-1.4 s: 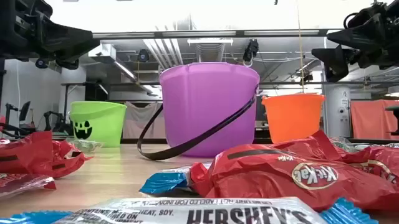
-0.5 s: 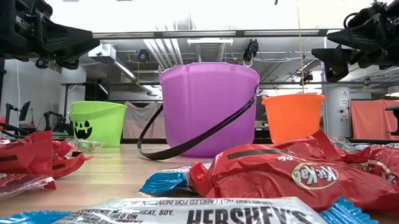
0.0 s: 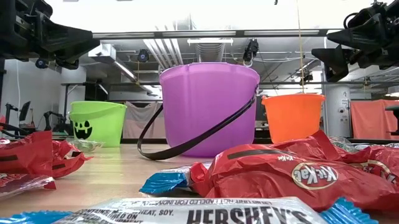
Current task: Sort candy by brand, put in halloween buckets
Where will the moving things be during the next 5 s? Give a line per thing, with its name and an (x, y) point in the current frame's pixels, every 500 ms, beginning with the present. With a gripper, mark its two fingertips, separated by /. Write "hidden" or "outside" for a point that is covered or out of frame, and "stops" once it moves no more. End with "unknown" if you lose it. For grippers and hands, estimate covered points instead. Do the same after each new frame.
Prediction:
robot's left gripper: (99, 41)/(93, 35) (99, 41)/(93, 35) (99, 41)/(93, 35) (99, 41)/(93, 35) (97, 33)/(90, 17) outside outside outside outside stops
robot's right gripper: (324, 51)/(310, 64) (324, 51)/(311, 64) (328, 11)/(314, 31) (283, 18)/(285, 38) (317, 32)/(323, 44) (310, 45)/(315, 55) (308, 62)/(311, 70) (325, 108)/(323, 112) (372, 120)/(381, 124) (382, 123)/(398, 124) (398, 147)/outside

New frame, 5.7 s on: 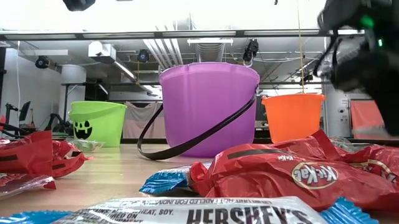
silver and blue Hershey's bar: (382, 133) (252, 14) hidden hidden hidden hidden hidden hidden hidden hidden hidden
red KitKat bar: (45, 159) (45, 159) (45, 159) (45, 159) (45, 159) (44, 164) (41, 144) (106, 36) (120, 48) (95, 79) hidden
robot's left gripper: outside outside outside outside (33, 124)/(8, 112) (50, 156)/(38, 151) (54, 129)/(54, 128) (136, 31)/(136, 31) (108, 59)/(108, 59) (99, 88)/(100, 88) (107, 82)/(112, 82)
robot's right gripper: outside (245, 21)/(247, 23) (215, 44)/(223, 53) (243, 28)/(248, 38) (242, 38)/(247, 47) (241, 46)/(246, 55) (242, 47)/(246, 54) (237, 52)/(242, 58) (236, 59)/(243, 65) (244, 65)/(251, 71) (264, 67)/(271, 75)

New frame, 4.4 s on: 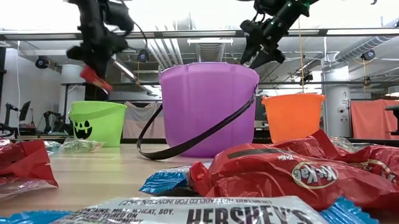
yellow candy in clear wrapper: (339, 144) (339, 144) (339, 144) (339, 144) (339, 144) (335, 141) (306, 72) hidden hidden hidden hidden
robot's left gripper: (101, 83)/(101, 83) (102, 90)/(106, 90) (138, 32)/(142, 28) (147, 17)/(150, 11) (153, 24)/(157, 19) (154, 25)/(158, 19) (154, 25)/(157, 20) (123, 21)/(126, 12) (84, 20)/(94, 10) (79, 93)/(86, 90) (73, 141)/(77, 141)
robot's right gripper: (242, 64)/(249, 70) (257, 70)/(265, 77) (318, 68)/(324, 79) (364, 123)/(352, 127) (356, 146)/(345, 147) (346, 150)/(345, 150) (310, 77)/(310, 77) (287, 78)/(288, 79) (284, 76)/(290, 77) (274, 64)/(282, 67) (275, 63)/(282, 67)

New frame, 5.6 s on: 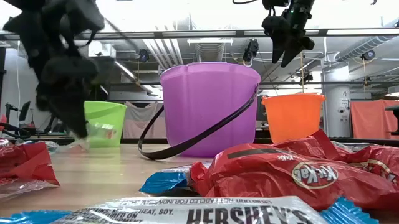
green candy in clear wrapper: (95, 133) (134, 19) hidden hidden hidden hidden hidden (294, 88) hidden hidden hidden
robot's left gripper: (87, 132)/(87, 132) (133, 17)/(133, 17) outside outside outside (192, 4)/outside (135, 46)/(140, 34) (100, 50)/(108, 42) (27, 81)/(49, 78) (4, 139)/(28, 142) (9, 156)/(30, 160)
robot's right gripper: (275, 63)/(282, 67) (240, 26)/(240, 38) outside outside outside outside (285, 83)/(285, 83) (288, 88)/(291, 88) (277, 88)/(286, 87) (272, 87)/(281, 88) (272, 87)/(281, 88)

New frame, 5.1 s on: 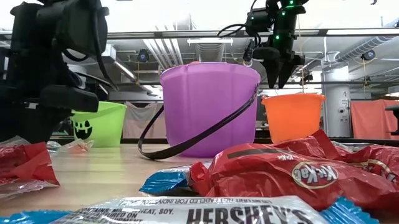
silver and blue Hershey's bar: (14, 146) (18, 135) (62, 67) (162, 10) hidden hidden hidden hidden hidden hidden hidden
teal candy in clear wrapper: (337, 148) (337, 148) (337, 148) (337, 148) (337, 148) (337, 148) (337, 148) (337, 148) (313, 118) (281, 78) (258, 47)
robot's left gripper: (10, 156)/(29, 160) (16, 149)/(21, 150) (90, 55)/(91, 54) (177, 5)/(177, 5) (204, 49)/(206, 47) (200, 56)/(204, 51) (155, 6)/outside outside outside (136, 7)/outside (108, 38)/(112, 29)
robot's right gripper: (272, 87)/(281, 88) (272, 87)/(281, 88) (273, 87)/(280, 88) (274, 84)/(281, 85) (275, 77)/(284, 79) (280, 66)/(290, 71) (328, 74)/(337, 81) (331, 137)/(340, 138) (337, 153)/(340, 153) (307, 100)/(307, 101) (259, 51)/(259, 52)

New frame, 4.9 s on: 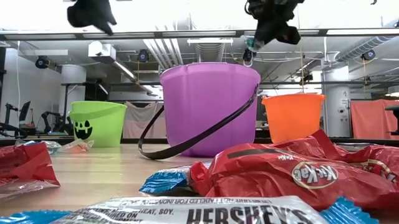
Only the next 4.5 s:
teal candy in clear wrapper: (252, 43) (282, 67) (290, 79) (290, 82) (287, 83) hidden hidden hidden hidden hidden
robot's left gripper: (111, 35)/(114, 27) (74, 58)/(81, 50) (67, 59)/(75, 52) outside outside outside outside outside outside outside
robot's right gripper: (256, 49)/(256, 49) (287, 73)/(288, 73) (294, 82)/(295, 82) (293, 86)/(293, 86) (290, 87)/(290, 88) (289, 89)/(294, 91) (286, 89)/(292, 90) (283, 89)/(290, 90) stops

